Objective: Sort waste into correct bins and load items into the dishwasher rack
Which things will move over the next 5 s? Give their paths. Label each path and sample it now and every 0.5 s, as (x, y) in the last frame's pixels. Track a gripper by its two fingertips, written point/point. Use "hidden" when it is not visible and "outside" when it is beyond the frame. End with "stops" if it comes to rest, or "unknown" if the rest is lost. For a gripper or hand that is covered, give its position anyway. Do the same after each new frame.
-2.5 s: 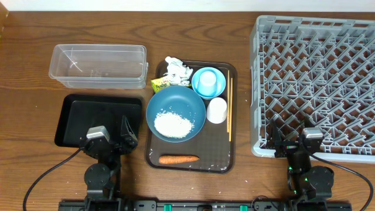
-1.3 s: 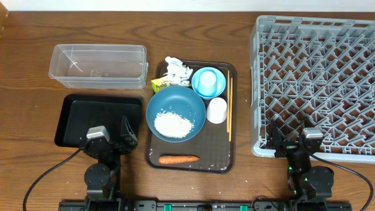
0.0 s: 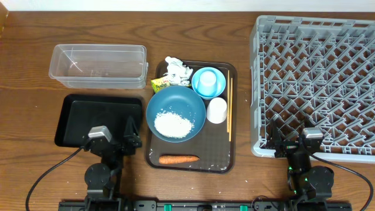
robot's left gripper: (106, 122)/(133, 117) (126, 116)/(145, 118) (127, 113)/(151, 109) (146, 110)/(174, 109) (162, 111)/(190, 115) (177, 116)/(205, 124) (183, 118)/(210, 127) (187, 124)/(210, 135) (188, 127)/(202, 134) (190, 129)/(200, 134) (195, 131)/(198, 133)

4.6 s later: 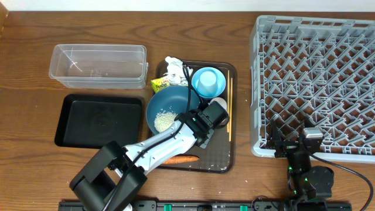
large blue plate: (176, 114) (175, 114) (175, 112) (170, 105) (151, 96) (129, 95) (121, 98) (120, 98) (116, 98) (109, 100) (108, 100)
white rice: (173, 125) (172, 125) (173, 125) (167, 118) (148, 110) (128, 111) (120, 116) (116, 119) (112, 123) (109, 127) (109, 127)
robot's left gripper: (191, 129)/(199, 134) (196, 132)/(198, 133) (200, 125)/(201, 125) (201, 119)/(201, 119) (181, 102)/(182, 102) (155, 90)/(156, 90) (136, 84)/(136, 84) (125, 82)/(125, 81) (117, 83)/(117, 83) (106, 84)/(106, 84) (103, 84)/(103, 84)

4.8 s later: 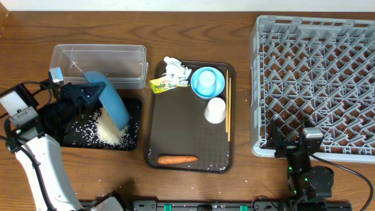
large blue plate: (107, 100) (109, 99) (96, 100) (95, 101) (97, 101) (102, 108) (112, 104) (142, 108) (168, 112) (175, 114) (177, 115)
robot's left gripper: (104, 85)/(104, 84) (104, 84)/(104, 83) (88, 85)/(88, 84) (87, 87)/(87, 86) (87, 86)/(87, 86) (92, 92)/(92, 92) (114, 92)/(114, 92) (167, 107)/(167, 107) (193, 111)/(194, 111) (197, 115)/(201, 115) (189, 119)/(202, 121)

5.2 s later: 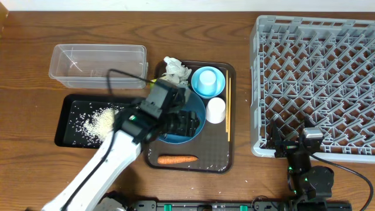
orange carrot: (177, 159) (177, 159) (177, 159) (177, 160) (177, 160) (178, 158) (177, 148) (145, 132) (103, 117) stops
robot's left gripper: (180, 122)/(198, 123) (155, 154)/(174, 142) (161, 165)/(174, 149) (167, 167)/(179, 151) (168, 164)/(177, 152) (172, 161)/(176, 155) (173, 149)/(177, 143) (126, 125)/(128, 118) (96, 122)/(98, 114) (99, 125)/(103, 112) (145, 105)/(149, 102)

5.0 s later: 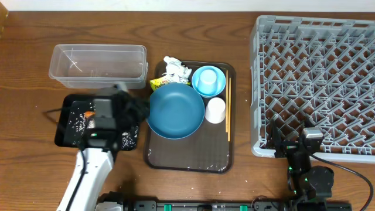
large blue plate: (175, 111) (175, 111) (177, 116) (180, 124) stops
robot's left gripper: (145, 105)/(149, 102) (177, 118)/(179, 117) (190, 133)/(190, 133) (200, 143)/(201, 143) (175, 106)/(190, 103) (169, 65)/(195, 65) (162, 62)/(186, 67) (163, 66)/(184, 71) (168, 70)/(181, 74) (172, 77)/(177, 79) (174, 70)/(175, 70)

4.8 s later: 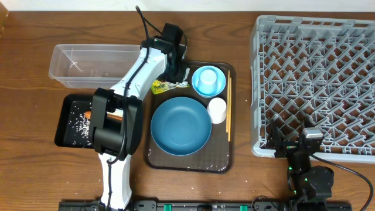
crumpled white napkin: (176, 71) (176, 63) (144, 52) (115, 66) (112, 68) stops
robot's left gripper: (175, 77)/(175, 77) (175, 65)/(176, 65) (138, 48)/(139, 48) (103, 53)/(126, 43) (147, 63)/(170, 57) (165, 88)/(187, 80) (168, 90)/(187, 82) (175, 88)/(180, 86) (178, 79)/(178, 79) (170, 78)/(184, 71) (177, 92)/(190, 84)

